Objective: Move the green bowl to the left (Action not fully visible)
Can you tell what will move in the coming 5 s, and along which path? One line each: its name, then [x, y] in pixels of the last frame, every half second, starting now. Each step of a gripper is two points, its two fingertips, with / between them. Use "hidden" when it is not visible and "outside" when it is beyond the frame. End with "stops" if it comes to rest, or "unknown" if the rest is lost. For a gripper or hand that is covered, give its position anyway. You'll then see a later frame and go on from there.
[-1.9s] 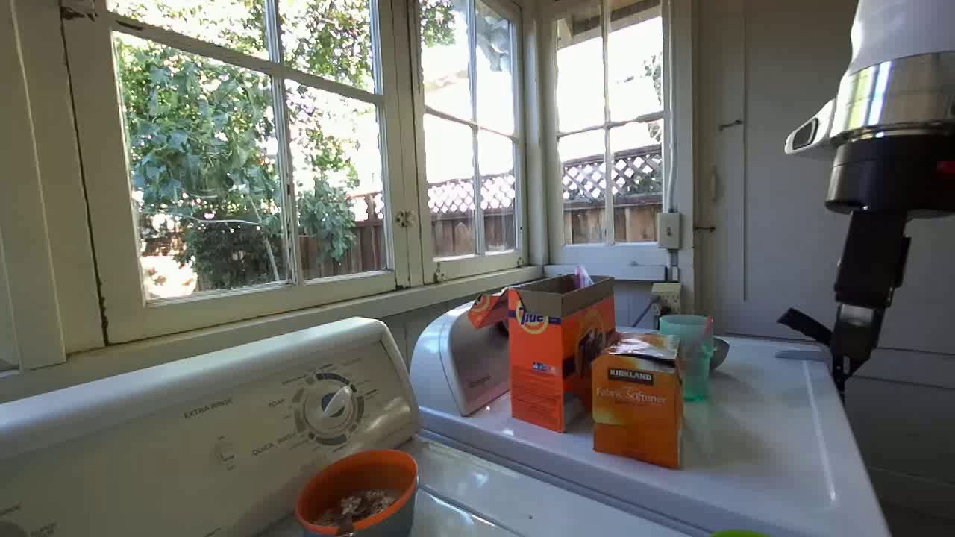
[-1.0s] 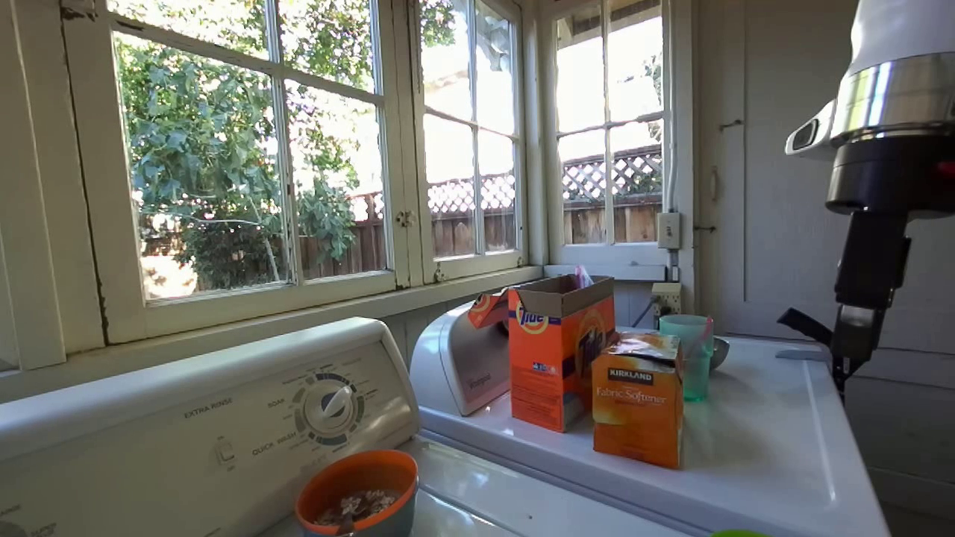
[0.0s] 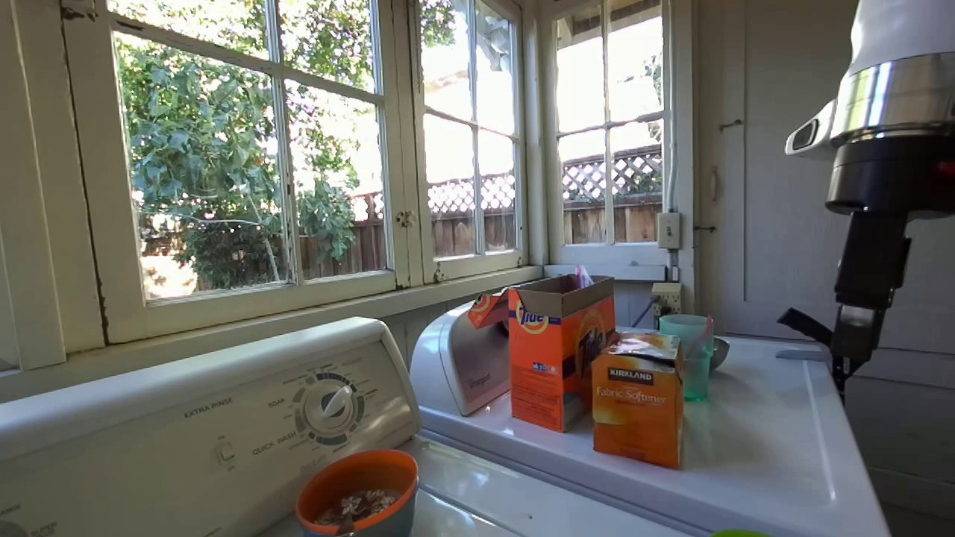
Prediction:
gripper: [859, 349]/[850, 359] [862, 348]/[851, 359] [906, 327]/[892, 338] [905, 317]/[896, 330] [820, 325]/[801, 338] [787, 387]/[774, 424] [775, 428]/[761, 477] [797, 423]/[762, 466] stops

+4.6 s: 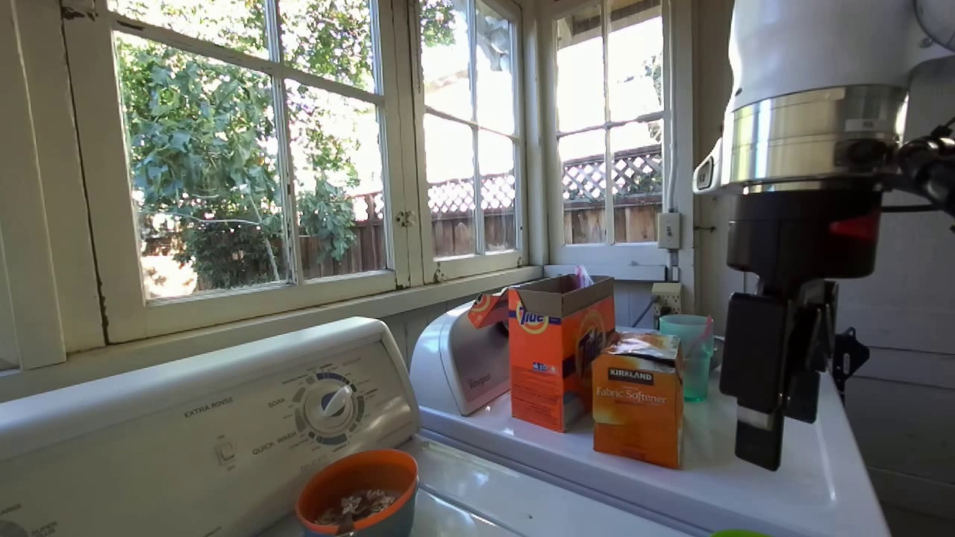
green bowl: [743, 534] [743, 534] [743, 534] [743, 534] [743, 534] [743, 534] [743, 534] [743, 534] [743, 533] [750, 529] [770, 520]
gripper: [795, 420]/[758, 461] [795, 420]/[758, 461] [792, 401]/[750, 433] [800, 410]/[767, 444] [794, 423]/[765, 464] [779, 470]/[751, 525] [769, 493]/outside [781, 506]/outside outside outside [774, 536]/outside

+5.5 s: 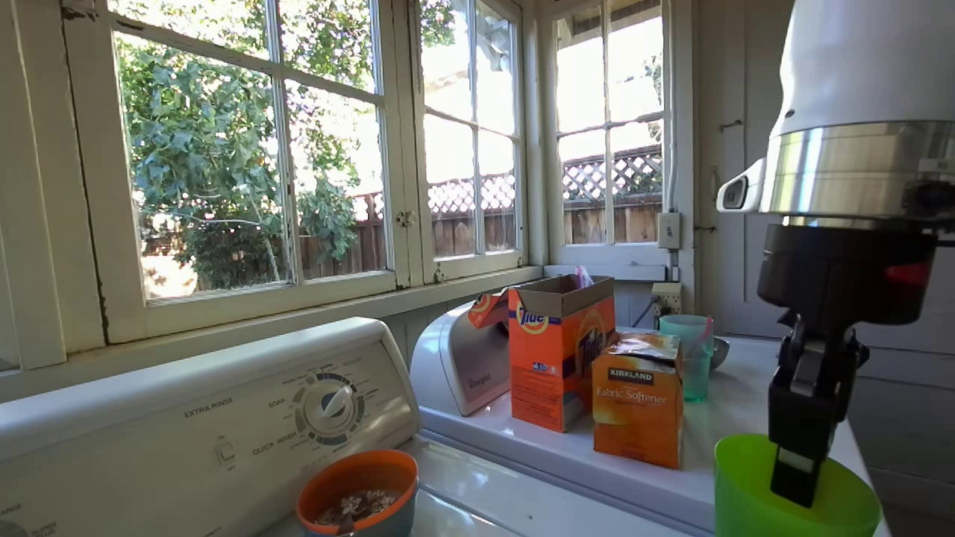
green bowl: [794, 503] [819, 494] [851, 504] [863, 513] [859, 519] [830, 522] [789, 527] [754, 532] [731, 535] hidden hidden
gripper: [792, 495]/[791, 498] [805, 481]/[804, 485] [832, 500]/[832, 504] [839, 515]/[841, 520] [836, 532]/outside [800, 534]/outside outside outside outside outside [768, 495]/outside

